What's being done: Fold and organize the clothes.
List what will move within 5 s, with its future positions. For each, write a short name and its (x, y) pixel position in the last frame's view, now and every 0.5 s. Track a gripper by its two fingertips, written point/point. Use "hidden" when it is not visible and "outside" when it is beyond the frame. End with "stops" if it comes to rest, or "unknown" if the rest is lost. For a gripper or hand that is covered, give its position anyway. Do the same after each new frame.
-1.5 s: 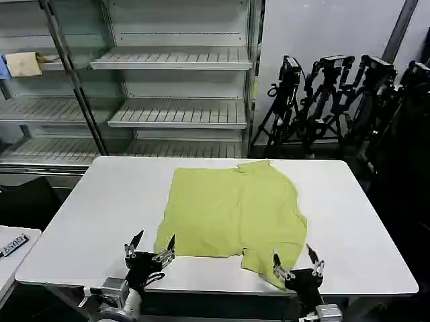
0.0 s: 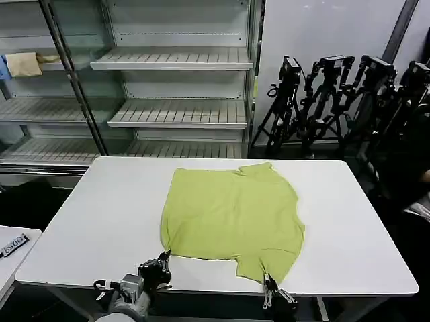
lime green T-shirt: (234, 217) (234, 214) (233, 211) (232, 209) (230, 207) (230, 205) (229, 205) (229, 205) (229, 205) (231, 207) (234, 209)
robot's left gripper: (169, 252)/(170, 252) (166, 245)/(167, 245) (167, 235)/(167, 235) (170, 223)/(170, 223) (173, 219)/(173, 220) (172, 213)/(173, 213) (159, 205)/(181, 212) (157, 214)/(179, 221) (167, 221)/(172, 223) (167, 224)/(171, 224) (167, 227)/(170, 228)
robot's right gripper: (265, 276)/(265, 276) (274, 262)/(274, 262) (284, 242)/(284, 242) (276, 222)/(276, 222) (272, 206)/(272, 206) (270, 199)/(270, 199) (256, 204)/(278, 197) (265, 209)/(287, 203) (276, 225)/(299, 221) (287, 229)/(287, 229) (287, 231)/(287, 231)

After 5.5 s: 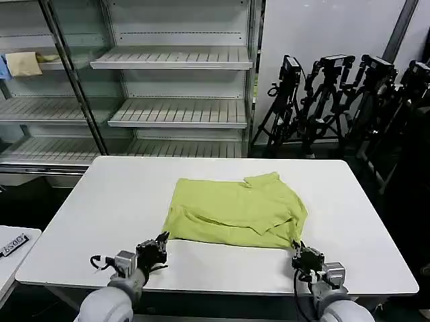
lime green T-shirt: (237, 211) (243, 217) (246, 219) (247, 219) (247, 219) (247, 219) (247, 219) (247, 221) (245, 227) (243, 233) (242, 234)
robot's left gripper: (167, 233)/(170, 234) (162, 242)/(170, 243) (159, 237)/(183, 243) (162, 227)/(185, 232) (164, 221)/(187, 226) (167, 229)/(189, 234) (178, 236)/(180, 236) (177, 240)/(178, 240) (176, 252)/(177, 252) (163, 257)/(187, 265) (156, 241)/(180, 247)
robot's right gripper: (292, 236)/(292, 236) (299, 243)/(299, 243) (296, 239)/(323, 235) (297, 226)/(324, 222) (292, 221)/(318, 217) (296, 234)/(321, 231) (306, 241)/(306, 241) (306, 244)/(306, 244) (305, 249)/(305, 249) (293, 252)/(320, 248) (296, 230)/(323, 227)

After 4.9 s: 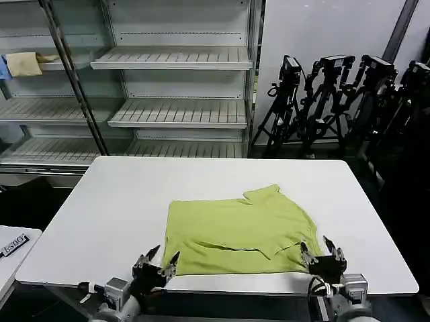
lime green T-shirt: (242, 234) (242, 234) (242, 234) (242, 234) (242, 234) (242, 234) (242, 234) (242, 233) (243, 234) (244, 237) (246, 244)
robot's left gripper: (157, 246)/(182, 253) (155, 217)/(177, 221) (160, 196)/(181, 198) (164, 197)/(184, 198) (178, 200)/(179, 200) (177, 203)/(178, 203) (179, 200)/(179, 200) (180, 194)/(180, 194) (178, 195)/(178, 195) (176, 203)/(177, 203) (177, 217)/(177, 217)
robot's right gripper: (297, 236)/(324, 233) (283, 202)/(307, 199) (265, 180)/(285, 178) (263, 179)/(282, 178) (275, 185)/(277, 185) (273, 190)/(273, 190) (272, 187)/(272, 187) (277, 172)/(277, 172) (286, 171)/(286, 171) (296, 186)/(296, 186) (308, 205)/(308, 205)

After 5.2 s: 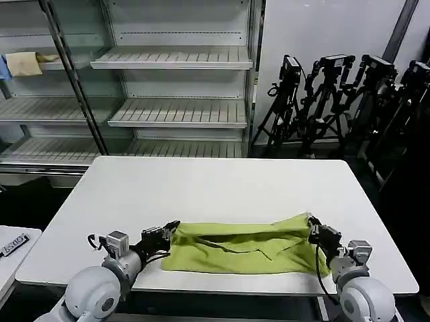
lime green T-shirt: (247, 247) (247, 248) (247, 248) (248, 248) (249, 248) (251, 248) (243, 246) (205, 239) (173, 233) (188, 232) (201, 233)
robot's left gripper: (178, 222)/(179, 222) (167, 225)/(188, 233) (163, 227)/(186, 231) (169, 235)/(193, 235) (182, 240)/(183, 240) (185, 239)/(186, 239) (182, 236)/(183, 236) (137, 225)/(137, 225) (109, 204)/(109, 204) (162, 199)/(162, 199) (207, 206)/(211, 202)
robot's right gripper: (308, 213)/(308, 213) (292, 224)/(315, 223) (309, 219)/(336, 218) (317, 219)/(345, 219) (318, 217)/(347, 218) (319, 216)/(348, 217) (322, 216)/(351, 217) (321, 214)/(350, 216) (322, 216)/(350, 218) (323, 220)/(352, 221) (323, 220)/(352, 222)

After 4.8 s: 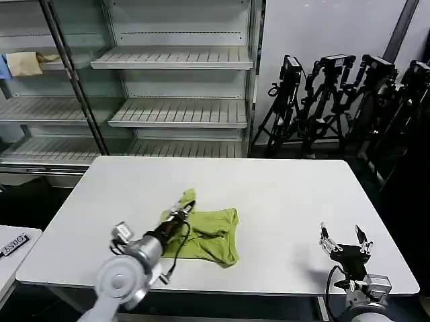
lime green T-shirt: (200, 232) (202, 234) (200, 235) (200, 235) (200, 235) (202, 235) (204, 235) (194, 232) (166, 225) (139, 218) (154, 221)
robot's left gripper: (193, 202)/(193, 202) (211, 215)/(227, 207) (204, 214)/(220, 205) (162, 218)/(178, 209) (161, 227)/(178, 217) (177, 224)/(180, 223) (179, 224)/(179, 224) (180, 220)/(181, 219) (135, 201)/(135, 200) (96, 180)/(97, 180) (178, 216)/(178, 217)

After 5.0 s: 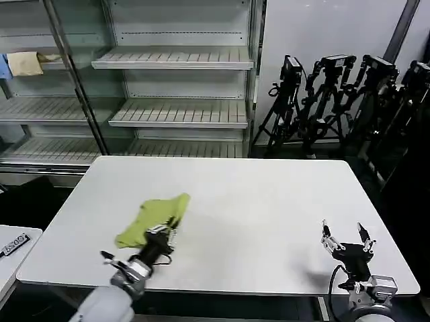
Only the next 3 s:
lime green T-shirt: (154, 221) (187, 219) (212, 217) (218, 220) (221, 222) stops
robot's left gripper: (178, 216)/(178, 217) (217, 215)/(218, 216) (235, 197)/(256, 211) (217, 186)/(241, 195) (150, 192)/(175, 197) (128, 204)/(155, 209) (124, 208)/(151, 213)
robot's right gripper: (326, 217)/(355, 219) (327, 220)/(357, 222) (328, 219)/(359, 221) (321, 213)/(351, 213) (311, 211)/(341, 210) (305, 211)/(334, 210) (306, 209)/(335, 207)

